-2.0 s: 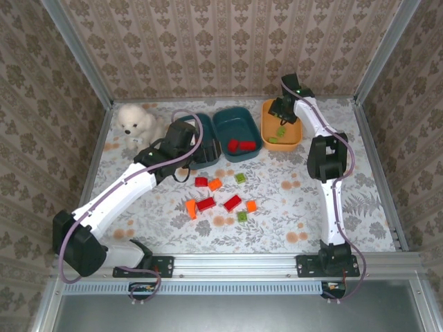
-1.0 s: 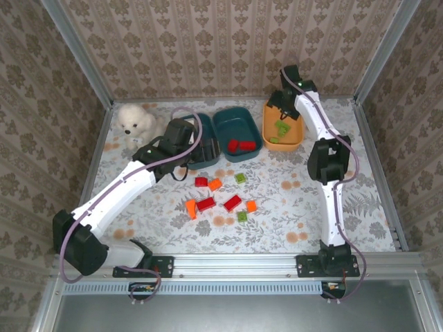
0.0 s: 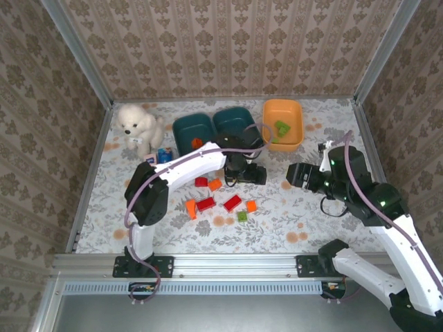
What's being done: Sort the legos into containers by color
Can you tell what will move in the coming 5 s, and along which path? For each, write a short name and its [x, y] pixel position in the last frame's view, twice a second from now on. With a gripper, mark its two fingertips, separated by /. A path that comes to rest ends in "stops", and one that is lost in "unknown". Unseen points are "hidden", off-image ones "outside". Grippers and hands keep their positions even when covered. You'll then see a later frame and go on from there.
small orange lego brick: [251, 205] [251, 205] [251, 206] [252, 206] [242, 185] [214, 152] [206, 150] stops
robot's left gripper: [240, 181]/[260, 183] [242, 200]/[260, 195] [244, 205]/[257, 202] [247, 207]/[254, 205] [244, 184]/[251, 183] [196, 145]/[203, 143] [202, 151]/[209, 150] [201, 151]/[213, 149] [166, 145]/[180, 137] [146, 182]/[160, 172] [139, 193]/[154, 183]
robot's right gripper: [289, 170]/[309, 174] [292, 183]/[312, 186] [292, 187]/[312, 191] [291, 189]/[310, 193] [288, 187]/[308, 190] [256, 181]/[275, 180] [241, 170]/[260, 169] [238, 172]/[256, 169] [214, 203]/[228, 188] [207, 211]/[210, 189] [205, 211]/[205, 189]

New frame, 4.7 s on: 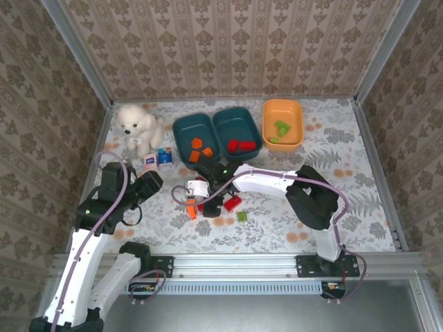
long red lego brick: [206, 204] hidden hidden hidden [233, 138] [230, 139] stops
robot's left gripper: [142, 189]/[157, 179] [138, 196]/[153, 186] [142, 193]/[157, 184] [174, 175]/[188, 168] [182, 161]/[196, 155] [182, 161]/[197, 155] [194, 171]/[209, 170] [200, 178]/[215, 179] [177, 210]/[197, 208] [187, 212]/[197, 209] [189, 212]/[194, 211]
robot's right gripper: [206, 212]/[207, 189] [203, 208]/[203, 193] [205, 203]/[206, 196] [225, 129]/[231, 126] [227, 130]/[233, 129] [221, 135]/[234, 133] [229, 112]/[244, 110] [248, 175]/[262, 168] [249, 189]/[263, 182] [243, 196]/[255, 188] [237, 193]/[248, 185]

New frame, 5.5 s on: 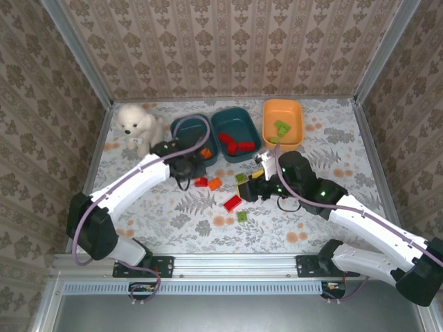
robot's left gripper: [192, 174]/[197, 173] [197, 135]/[201, 134] [201, 132]/[205, 131] [199, 140]/[208, 137] [192, 127]/[204, 122] [159, 168]/[172, 159] [151, 181]/[164, 172] [150, 184]/[163, 175] [151, 185]/[163, 177] [170, 182]/[181, 176] [193, 165]/[205, 161]
robot's right gripper: [237, 186]/[249, 178] [232, 161]/[247, 156] [234, 157]/[248, 153] [233, 159]/[248, 155] [219, 165]/[233, 156] [194, 188]/[204, 173] [195, 190]/[205, 175] [195, 189]/[204, 175] [198, 187]/[202, 182] [211, 148]/[217, 144] [233, 127]/[239, 126]

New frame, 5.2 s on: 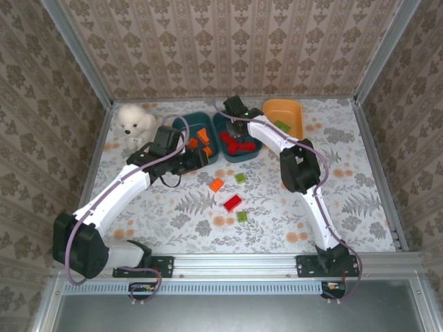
rectangular orange lego brick: [217, 185] [217, 185] [217, 185] [217, 185] [217, 185] [216, 185] hidden hidden [191, 128] [191, 130] [190, 133]
robot's left gripper: [194, 165]/[206, 161] [194, 165]/[206, 161] [193, 166]/[206, 162] [195, 170]/[209, 169] [208, 177]/[222, 183] [210, 184]/[219, 189] [212, 182]/[217, 184] [189, 130]/[195, 130] [187, 129]/[192, 128] [185, 134]/[196, 131] [180, 122]/[197, 117]
robot's right gripper: [235, 131]/[241, 129] [233, 134]/[246, 131] [234, 101]/[250, 98] [245, 155]/[260, 149] [251, 183]/[267, 176] [254, 186]/[269, 179] [253, 187]/[269, 180] [244, 185]/[260, 179] [241, 183]/[257, 176] [243, 185]/[258, 178] [238, 215]/[253, 205]

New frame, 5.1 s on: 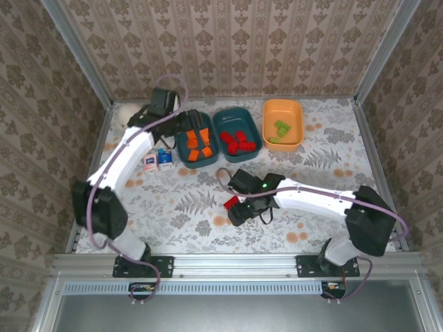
robot's left gripper: [178, 127]/[197, 121] [180, 159]/[198, 155] [185, 164]/[202, 161] [208, 173]/[225, 172] [221, 159]/[237, 159] [222, 163]/[239, 165] [221, 171]/[238, 178] [227, 195]/[239, 207] [228, 201]/[235, 210] [230, 195]/[235, 201] [232, 121]/[239, 122]
robot's right gripper: [235, 219]/[250, 210] [235, 219]/[250, 213] [240, 218]/[247, 215] [264, 150]/[272, 150] [282, 129]/[289, 130] [285, 133]/[294, 135] [281, 121]/[295, 124] [275, 141]/[294, 145] [283, 158]/[301, 162] [282, 159]/[300, 163] [271, 159]/[288, 162]

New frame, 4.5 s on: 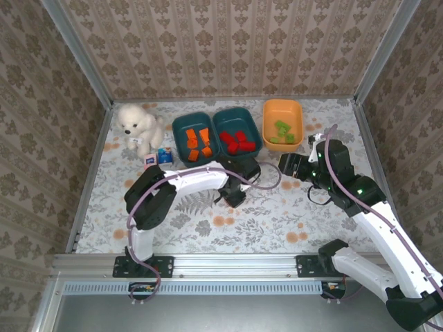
square green lego brick: hidden [240, 178] [240, 178] [240, 178] [240, 178] [240, 178] hidden hidden hidden hidden [272, 132]
robot's left gripper: [230, 196]/[234, 202] [232, 121]/[238, 123] [234, 121]/[239, 120] [232, 121]/[241, 118] [231, 123]/[242, 119] [195, 118]/[210, 111] [173, 173]/[190, 168] [173, 182]/[189, 176] [189, 176]/[205, 172] [204, 152]/[220, 148] [204, 150]/[220, 146]
robot's right gripper: [282, 159]/[300, 163] [271, 159]/[289, 162] [260, 157]/[276, 161] [260, 156]/[276, 160] [257, 155]/[274, 158] [234, 177]/[253, 173] [235, 183]/[249, 179] [237, 180]/[244, 178] [263, 145]/[271, 144] [270, 124]/[277, 126] [269, 127]/[279, 132]

